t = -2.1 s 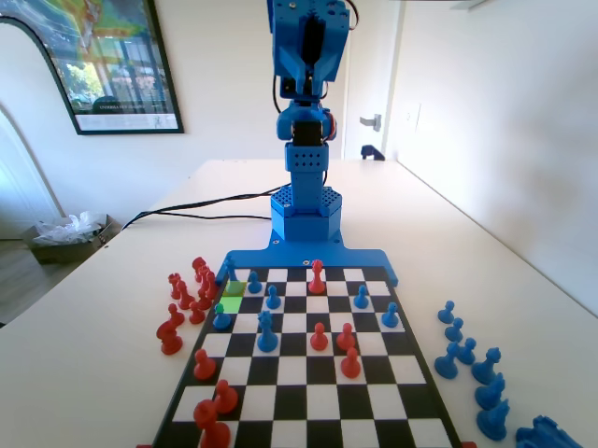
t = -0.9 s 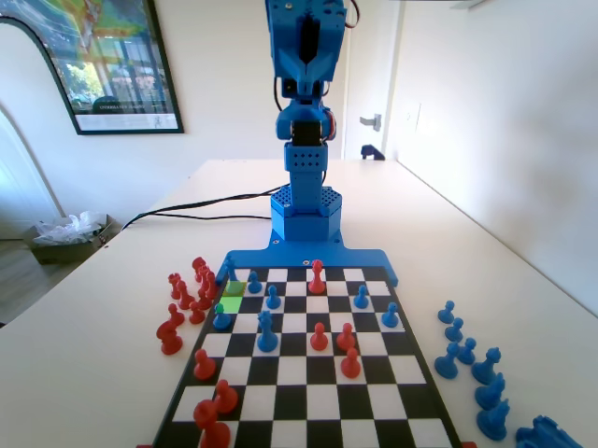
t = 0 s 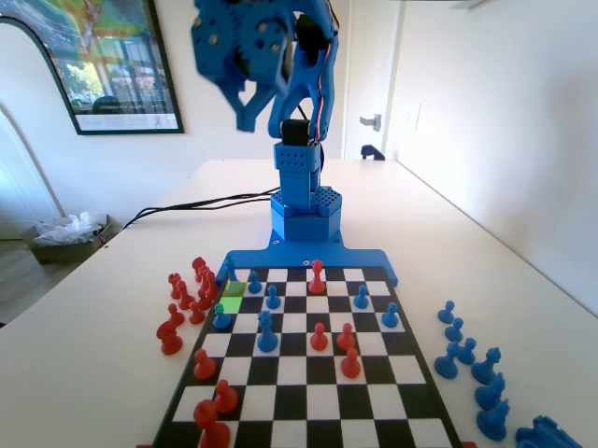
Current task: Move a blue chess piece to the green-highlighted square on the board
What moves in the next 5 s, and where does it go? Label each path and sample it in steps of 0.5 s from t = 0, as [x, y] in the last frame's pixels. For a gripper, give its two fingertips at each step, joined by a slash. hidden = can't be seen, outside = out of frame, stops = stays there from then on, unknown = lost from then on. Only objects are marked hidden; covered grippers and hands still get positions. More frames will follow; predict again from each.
gripper: [232, 165]/[232, 165] [201, 196]/[201, 196] [204, 259]/[214, 259] [218, 268]/[229, 268] [227, 275]/[237, 274] [229, 276]/[239, 276] [230, 276]/[239, 275] [225, 279]/[235, 278] [221, 288]/[231, 288] [223, 292]/[233, 292] [227, 294]/[236, 294]

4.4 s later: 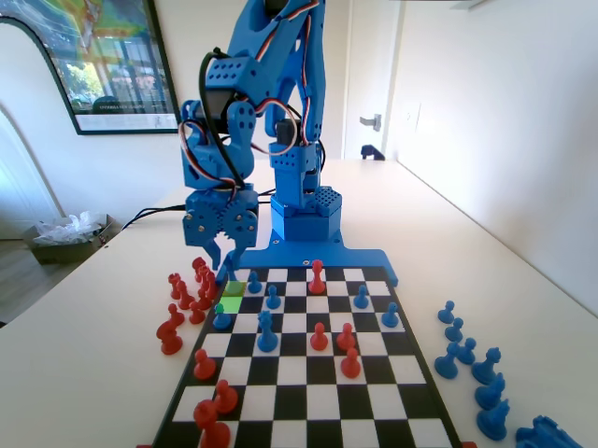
blue chess piece: [233, 280] [234, 279] [234, 277] [233, 279] [227, 287] [226, 291] stops
gripper: [223, 291]/[233, 291] [225, 294]/[235, 294] [229, 294]/[237, 293] [228, 289]/[233, 289] [229, 299]/[234, 298] [224, 308]/[229, 307] [221, 309]/[226, 309] [216, 316]/[230, 316] [220, 307]/[234, 306] [213, 274]/[213, 274] [254, 194]/[254, 194]

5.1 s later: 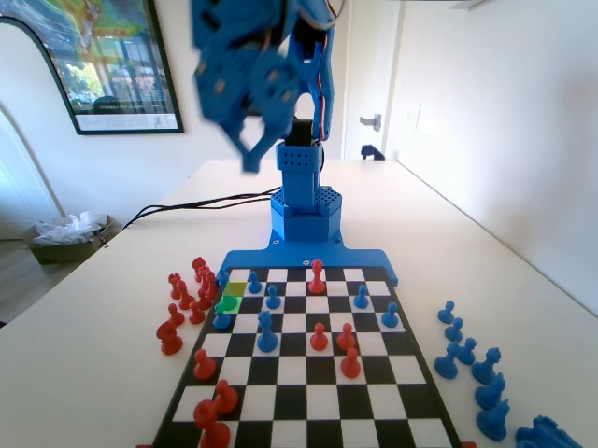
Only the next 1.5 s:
gripper: [266, 173]/[267, 173] [303, 125]/[303, 125] [304, 114]/[305, 114] [302, 115]/[309, 115]

